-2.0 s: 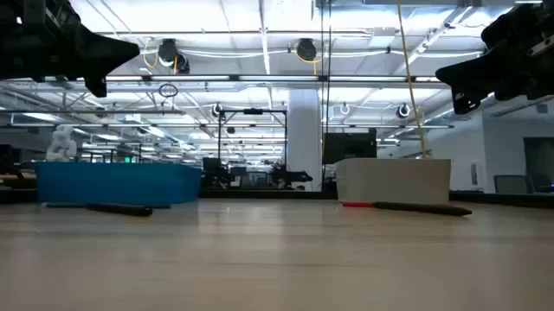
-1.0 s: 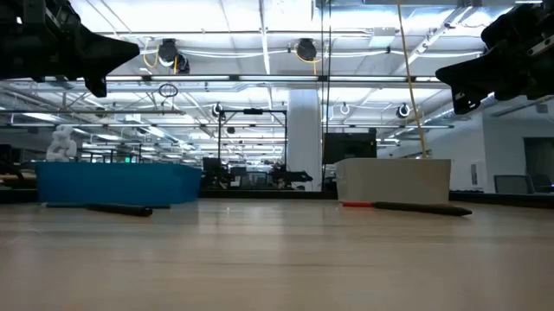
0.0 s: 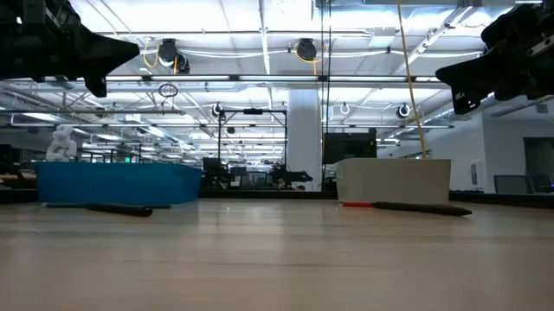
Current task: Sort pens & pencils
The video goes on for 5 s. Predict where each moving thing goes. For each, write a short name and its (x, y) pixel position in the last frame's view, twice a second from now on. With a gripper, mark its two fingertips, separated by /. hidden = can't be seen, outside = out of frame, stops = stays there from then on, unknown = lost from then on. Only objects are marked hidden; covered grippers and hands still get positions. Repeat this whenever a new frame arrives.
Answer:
robot's left gripper: (140, 51)/(139, 49) (140, 51)/(139, 49) (140, 51)/(139, 49) (140, 51)/(139, 49) (140, 51)/(139, 49) (140, 51)/(139, 49) (138, 41)/(137, 39) (168, 30)/(168, 29) (157, 112)/(148, 108) (137, 188)/(101, 198) (109, 205)/(86, 211)

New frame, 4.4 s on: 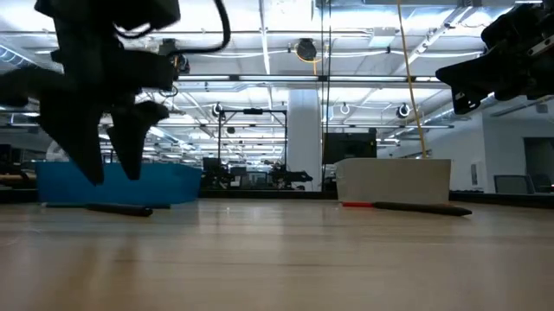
black pen: (119, 210) (118, 210) (116, 209) (120, 199) (150, 149) (179, 98) (203, 58) (202, 55) (193, 55) (192, 53) (199, 82)
robot's left gripper: (136, 181)/(100, 187) (112, 202)/(84, 209) (106, 211)/(93, 214) (95, 205)/(92, 206) (197, 66)/(196, 65) (206, 58)/(206, 57) (203, 71)/(202, 70) (203, 66)/(202, 65) (194, 66)/(194, 66) (193, 64)/(193, 63) (198, 95)/(199, 94)
robot's right gripper: (442, 88)/(442, 88) (442, 88)/(442, 88) (442, 88)/(442, 88) (442, 88)/(442, 88) (442, 88)/(442, 88) (442, 88)/(442, 88) (440, 82)/(440, 82) (421, 19)/(421, 19) (357, 56)/(357, 56) (321, 64)/(321, 64) (323, 63)/(323, 63)

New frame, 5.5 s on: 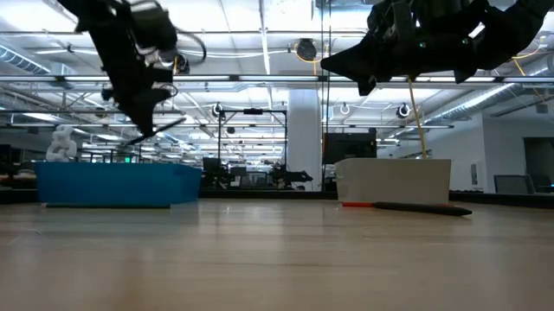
black pen: (154, 132) (149, 161) hidden hidden hidden hidden hidden hidden hidden hidden hidden
robot's left gripper: (148, 141)/(149, 141) (140, 165)/(142, 165) (137, 163)/(145, 166) (192, 97)/(194, 95) (198, 57)/(198, 56) (196, 50)/(196, 50) (196, 55)/(196, 55) (197, 56)/(197, 56) (196, 62)/(196, 62) stops
robot's right gripper: (323, 63)/(323, 63) (323, 64)/(323, 64) (323, 64)/(323, 64) (323, 64)/(323, 64) (322, 59)/(322, 59) (322, 58)/(322, 58) (361, 124)/(361, 124) (397, 156)/(397, 156) (405, 175)/(405, 175) (397, 175)/(400, 175) (403, 203)/(415, 203)

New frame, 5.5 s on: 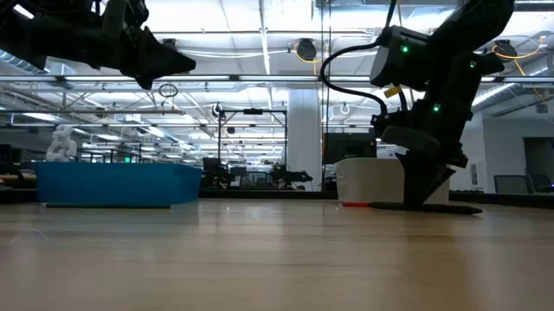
black pen: (425, 208) (380, 178) (291, 93) (272, 77) (264, 73) (260, 69) (256, 67) hidden hidden (267, 208) (270, 208)
robot's left gripper: (196, 64)/(196, 64) (196, 66)/(195, 62) (203, 61)/(198, 47) (230, 53)/(225, 39) (255, 51)/(253, 38) (254, 44)/(253, 39) (270, 52)/(269, 38) (269, 49)/(269, 44) (269, 50)/(269, 49) (244, 46)/(244, 44) (227, 50)/(227, 47)
robot's right gripper: (415, 210)/(417, 210) (368, 171)/(369, 172) (278, 82)/(278, 83) (265, 67)/(266, 68) (258, 65)/(258, 66) (258, 62)/(258, 63) (254, 57)/(254, 58) (254, 57)/(254, 57) (254, 61)/(254, 61) (265, 97)/(265, 98) (296, 185)/(294, 185)

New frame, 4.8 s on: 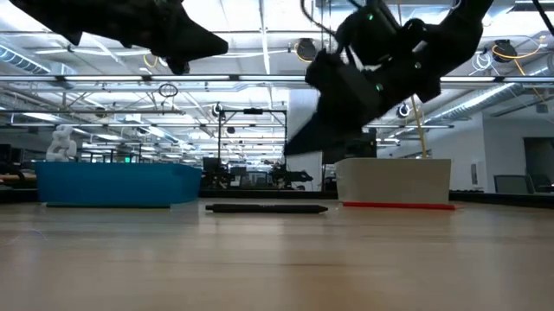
black pen: (267, 208) (273, 208) (280, 209) (286, 197) (286, 134) (287, 72) (283, 34) (278, 35) stops
robot's left gripper: (227, 49)/(227, 46) (227, 50)/(226, 48) (226, 54)/(225, 51) (223, 62)/(223, 60) (235, 59)/(233, 51) (268, 51)/(269, 35) (273, 31)/(274, 14) (273, 33)/(274, 20) (273, 34)/(274, 26) (295, 48)/(298, 41) (278, 42)/(279, 35)
robot's right gripper: (289, 151)/(289, 156) (300, 202)/(297, 200) (312, 232)/(311, 231) (318, 185)/(317, 185) (323, 76)/(323, 77) (301, 56)/(301, 57) (294, 51)/(294, 51) (292, 54)/(292, 55) stops

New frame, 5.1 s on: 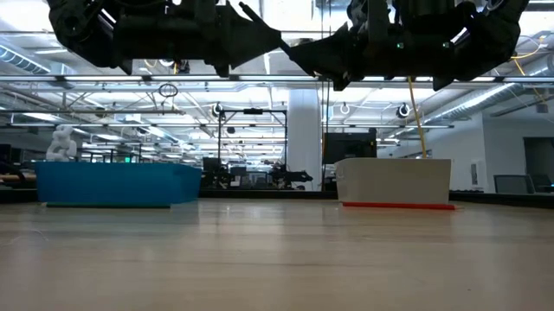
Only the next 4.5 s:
black pen: (278, 40) (277, 43) (275, 49) (246, 58) (185, 64) (161, 80) (138, 127) hidden hidden hidden
robot's left gripper: (278, 42)/(279, 35) (277, 35)/(279, 27) (278, 36)/(279, 33) (261, 55)/(262, 53) (188, 59)/(188, 58) (167, 77)/(168, 76) (136, 128)/(138, 128) (136, 163)/(139, 165) (140, 146)/(146, 147) (131, 81)/(126, 72)
robot's right gripper: (292, 55)/(292, 56) (292, 55)/(292, 56) (292, 55)/(292, 56) (313, 50)/(314, 63) (364, 43)/(360, 57) (370, 39)/(365, 53) stops

